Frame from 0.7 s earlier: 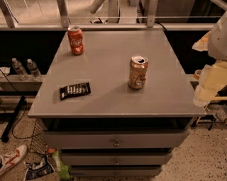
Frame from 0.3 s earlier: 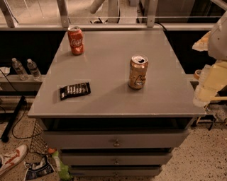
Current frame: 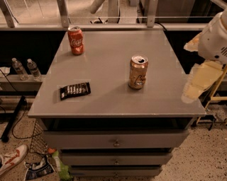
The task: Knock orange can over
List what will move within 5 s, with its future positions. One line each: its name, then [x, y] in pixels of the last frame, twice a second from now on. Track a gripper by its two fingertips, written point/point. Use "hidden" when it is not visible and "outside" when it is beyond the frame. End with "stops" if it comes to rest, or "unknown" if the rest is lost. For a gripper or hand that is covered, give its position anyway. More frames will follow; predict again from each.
orange can: [138, 72] [138, 72] [138, 72] [138, 72] [138, 72] [138, 72] [135, 69] [133, 68] [134, 74] [138, 81] [142, 84]
robot gripper: [187, 100]/[185, 47] [166, 96]/[173, 50] [155, 92]/[165, 51] [147, 89]/[160, 53] [140, 86]/[155, 54] [134, 78]/[144, 58] [129, 72]/[135, 59] [128, 72]/[132, 60] [129, 81]/[132, 67] [133, 90]/[134, 75] [137, 94]/[137, 79]

